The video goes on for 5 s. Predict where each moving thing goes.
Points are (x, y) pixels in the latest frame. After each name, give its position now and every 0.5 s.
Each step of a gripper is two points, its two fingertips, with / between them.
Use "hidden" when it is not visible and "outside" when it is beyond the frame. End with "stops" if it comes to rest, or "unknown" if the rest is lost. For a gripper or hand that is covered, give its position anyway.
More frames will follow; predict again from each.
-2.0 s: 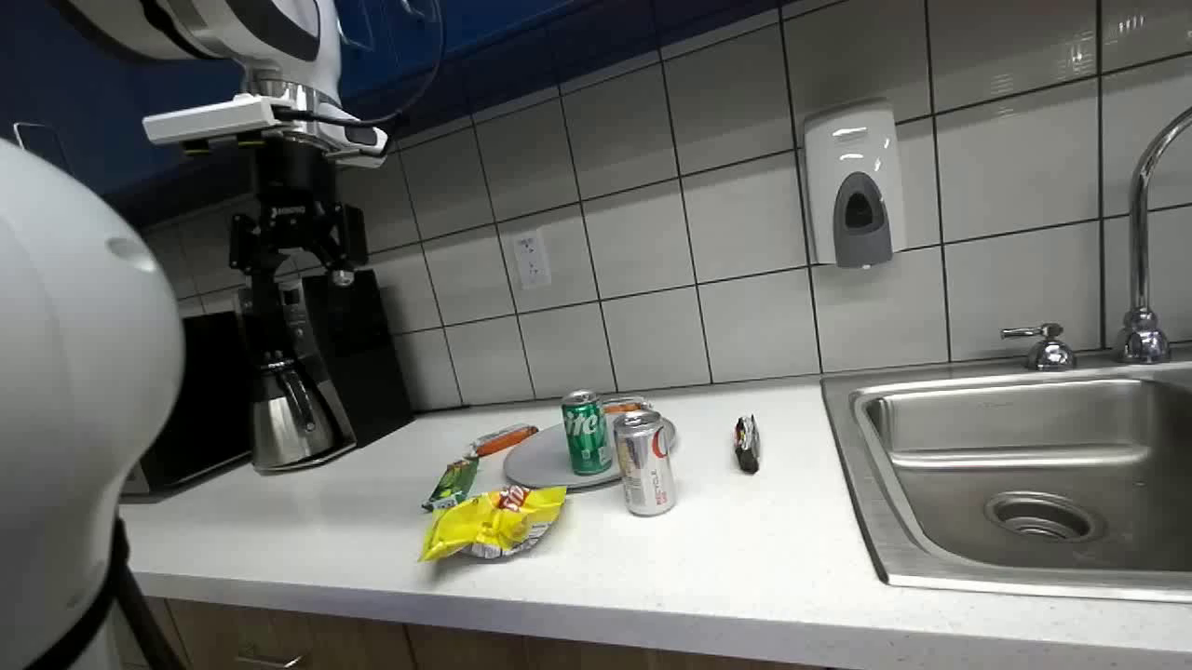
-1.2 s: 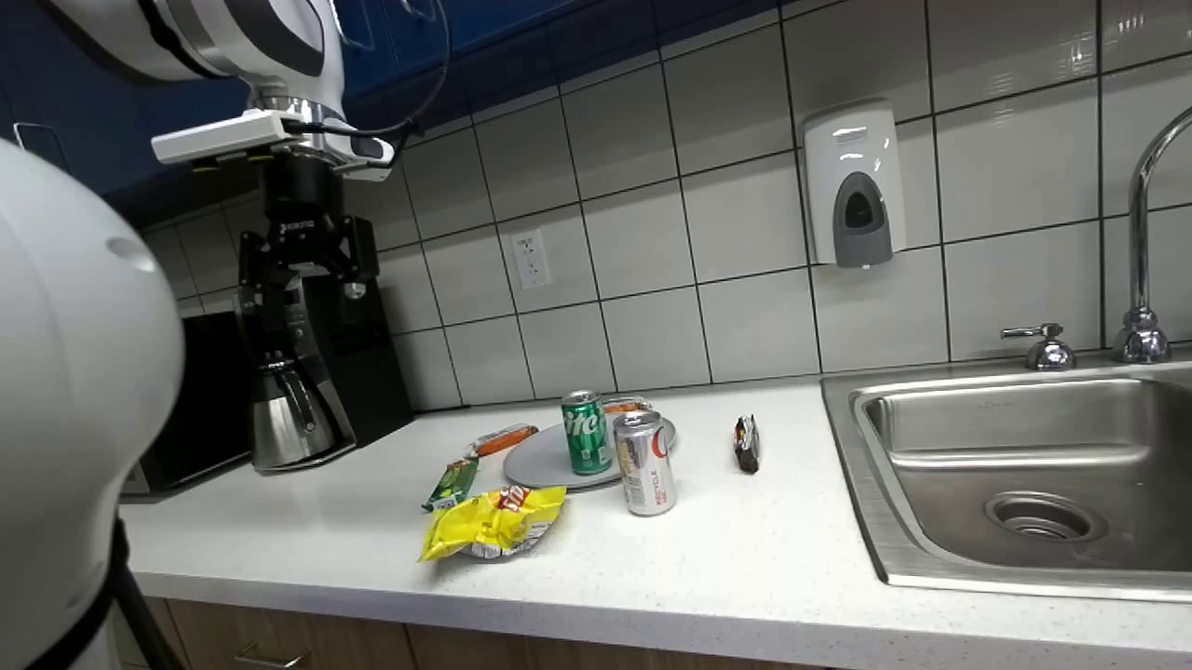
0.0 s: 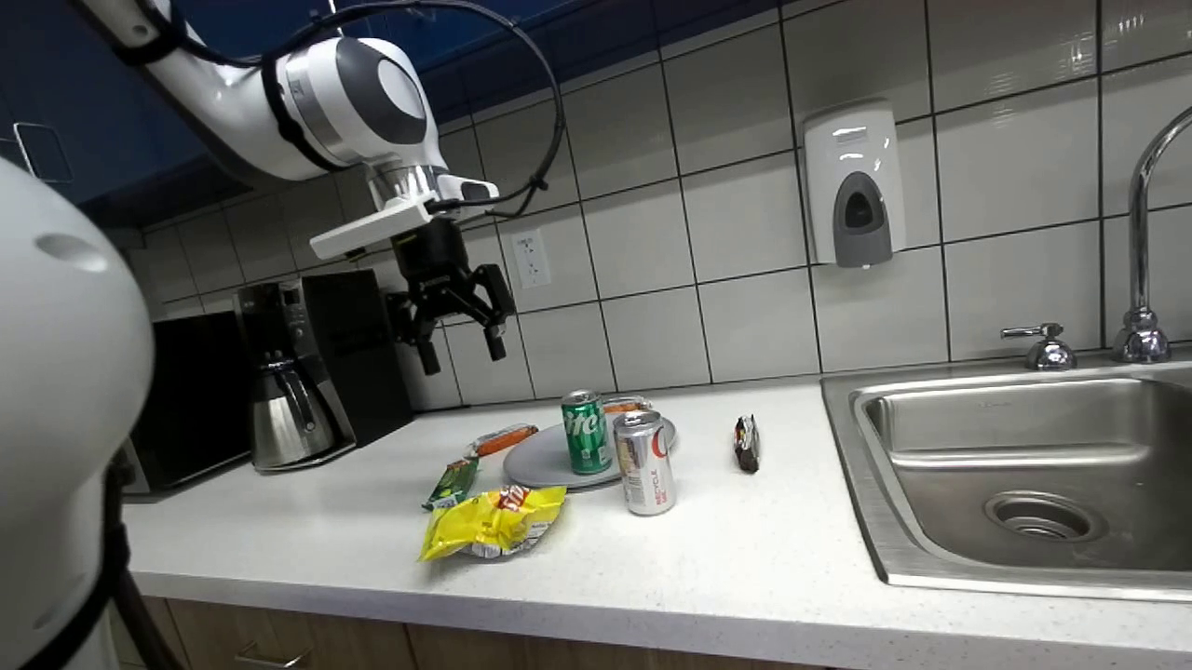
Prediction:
green Sprite can: (585, 432) (585, 432) (585, 432) (585, 432) (585, 432) (585, 432) (585, 432) (582, 432) (587, 429) (596, 422) (633, 398)
gripper: (497, 358)/(434, 372) (551, 375)/(490, 387) (583, 382)/(525, 391) (586, 379)/(528, 389) (585, 382)/(527, 391) (588, 406)/(531, 413) (606, 427)/(550, 432) (613, 426)/(561, 431) (608, 428)/(571, 432) (617, 424)/(580, 428) (658, 397)/(621, 402)

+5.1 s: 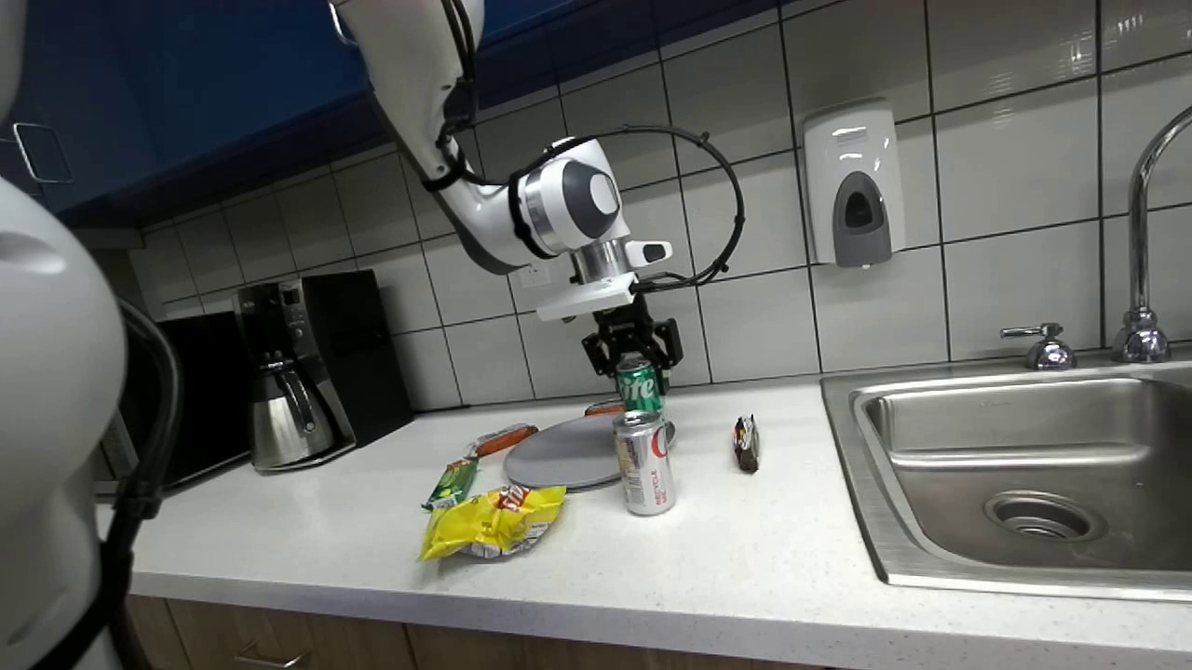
green Sprite can: (639, 395) (672, 370) (685, 376) (696, 384) (706, 391) stops
gripper: (665, 395)/(628, 400) (698, 370)/(662, 376) (713, 369)/(678, 375) (730, 381)/(695, 386) (730, 390)/(695, 393) (731, 393)/(697, 395) (737, 385)/(689, 390) (735, 379)/(685, 384) (716, 370)/(666, 375) (703, 368)/(650, 375) (695, 388)/(639, 395)

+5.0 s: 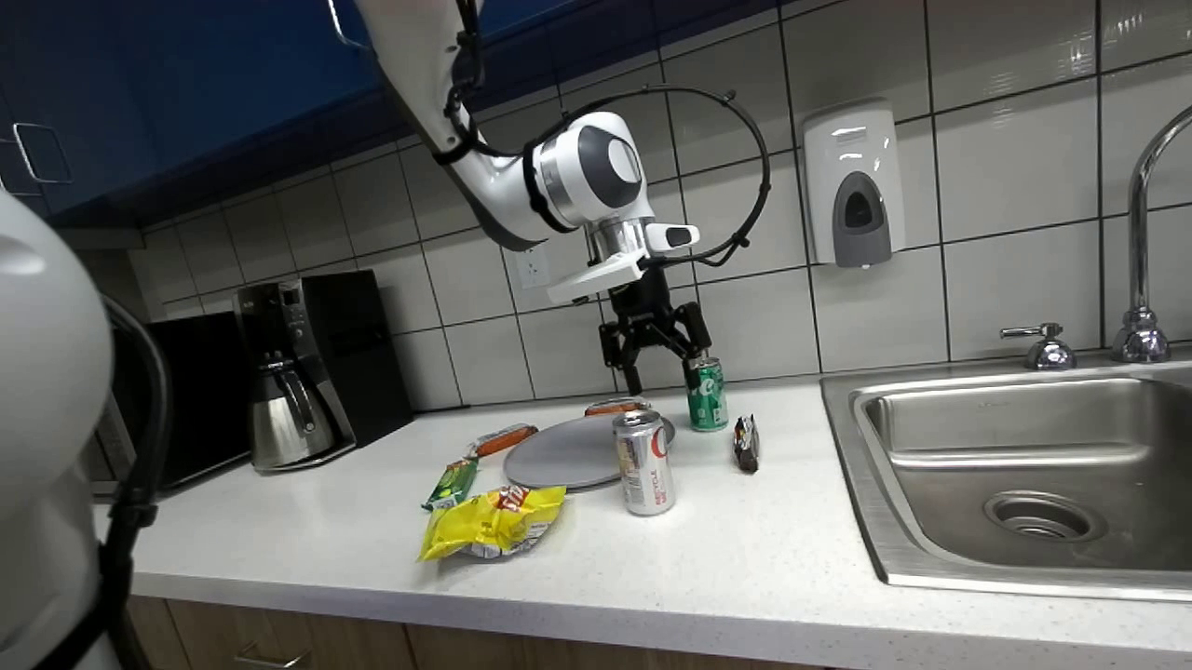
black snack packet: (747, 443) (747, 443) (747, 443) (747, 443) (747, 443) (747, 443) (747, 443) (747, 443) (745, 444) (742, 443) (728, 411)
gripper: (695, 388)/(639, 395) (694, 390)/(637, 397) (694, 392)/(637, 399) (714, 392)/(655, 399) (744, 398)/(682, 404) (771, 420)/(706, 424) (780, 431)/(715, 436) (783, 433)/(719, 437) (767, 442)/(736, 444) (759, 441)/(745, 442) (744, 411)/(731, 412)

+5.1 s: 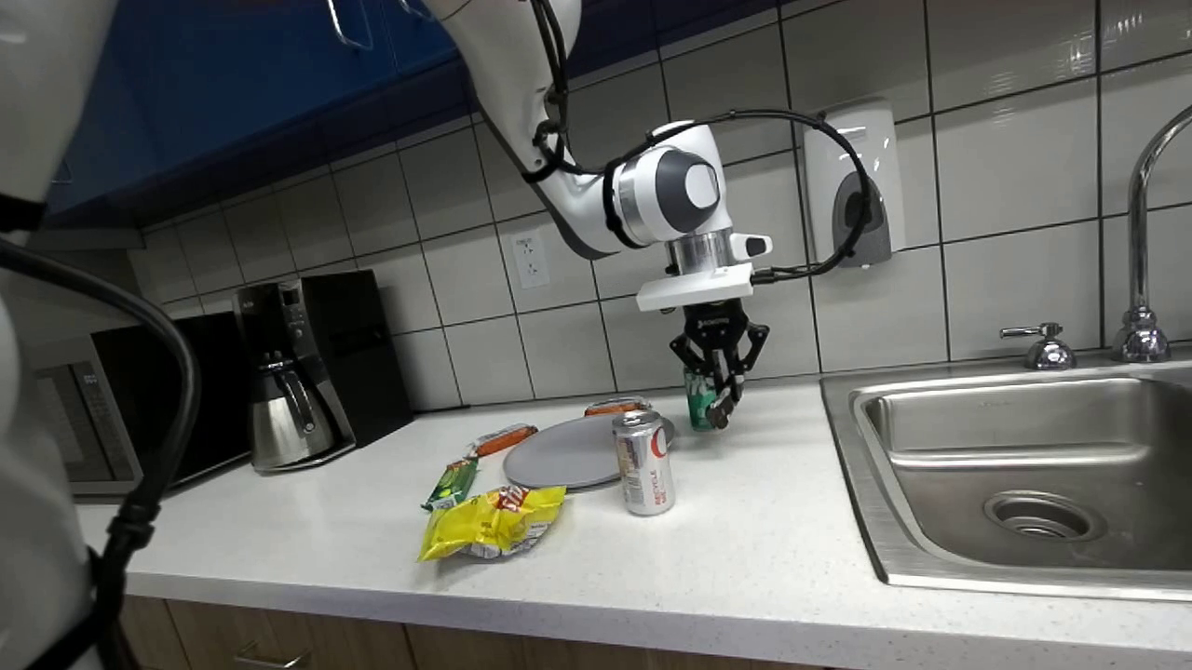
black snack packet: (724, 402) (704, 367) (673, 373) (641, 382) (618, 397) (620, 423) (625, 438) stops
gripper: (738, 402)/(726, 403) (719, 365)/(707, 366) (691, 356)/(678, 357) (654, 367)/(642, 368) (630, 394)/(618, 395) (632, 419)/(621, 420) (635, 430)/(624, 431) (645, 425)/(615, 428) (657, 402)/(602, 407) (659, 382)/(605, 388) (652, 377)/(601, 381)

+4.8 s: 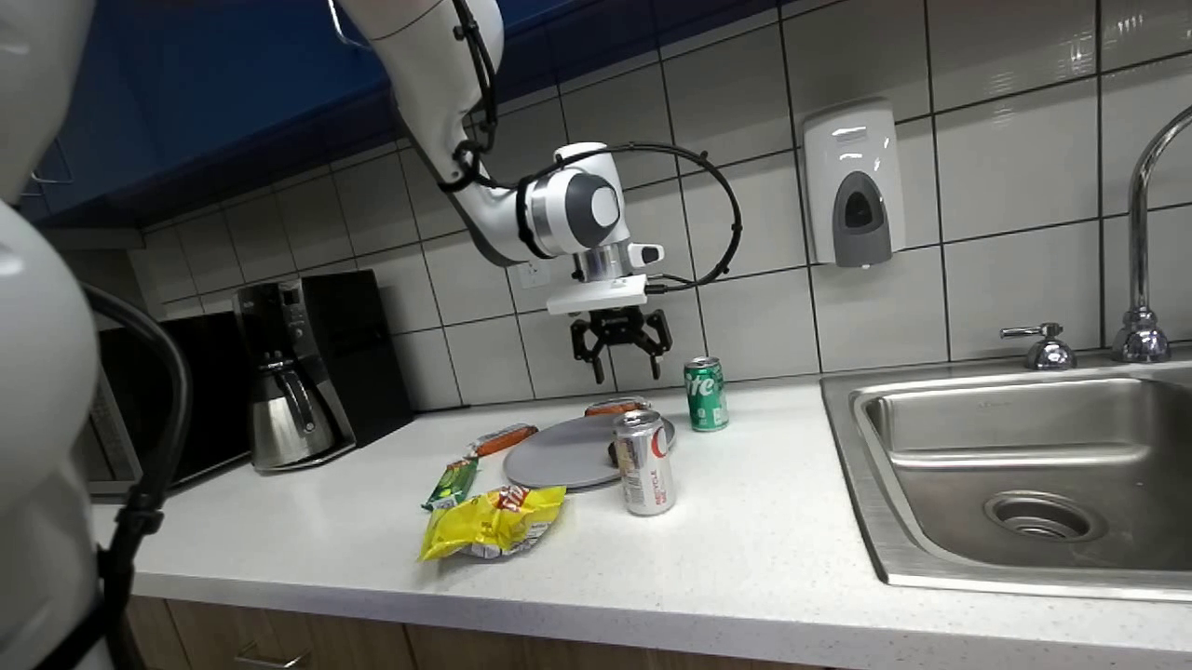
gripper: (656, 377)/(603, 383) (646, 379)/(598, 380) (638, 383)/(596, 382) (631, 390)/(597, 385) (628, 394)/(601, 385) (625, 391)/(600, 382) (625, 391)/(600, 381) (624, 393)/(601, 383) (619, 396)/(600, 384) stops

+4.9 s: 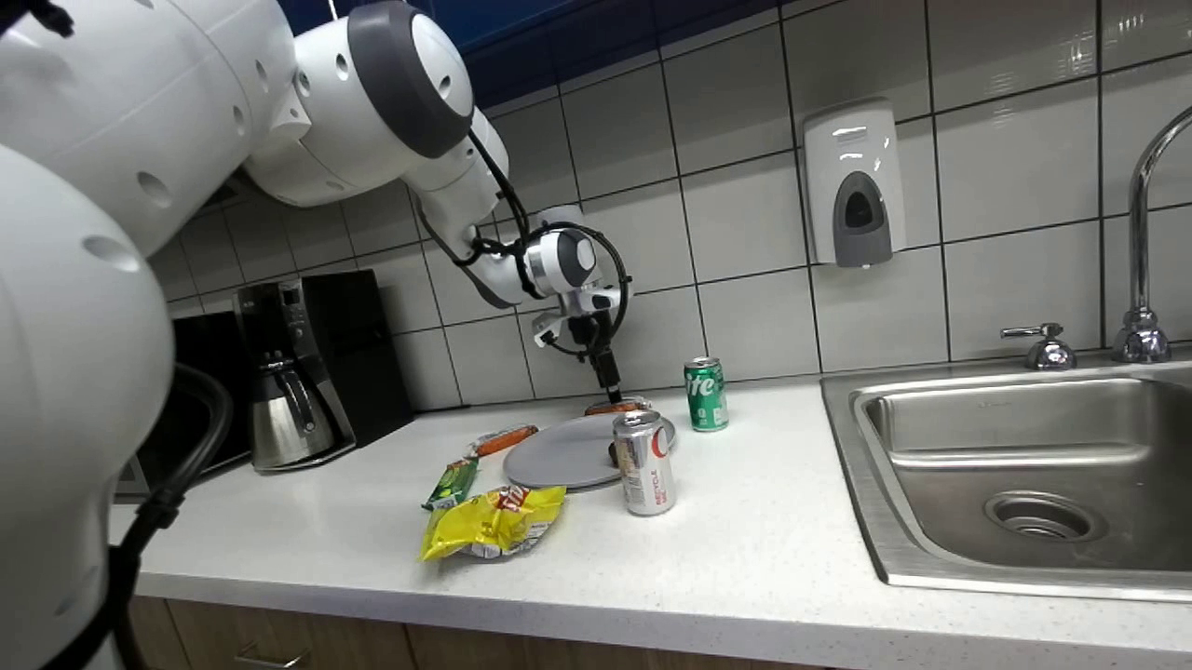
orange snack bar: (617, 409) (617, 409) (617, 409) (615, 408) (610, 405) (604, 398) (600, 391) (595, 395) (593, 408) (597, 419) (592, 426)
gripper: (618, 401)/(605, 387) (618, 407)/(607, 392) (618, 410)/(608, 396) (617, 408)/(612, 401) (614, 407)/(609, 402) (607, 395)/(602, 390) (606, 387)/(600, 382) (601, 390)/(595, 386) (599, 405)/(593, 401) stops

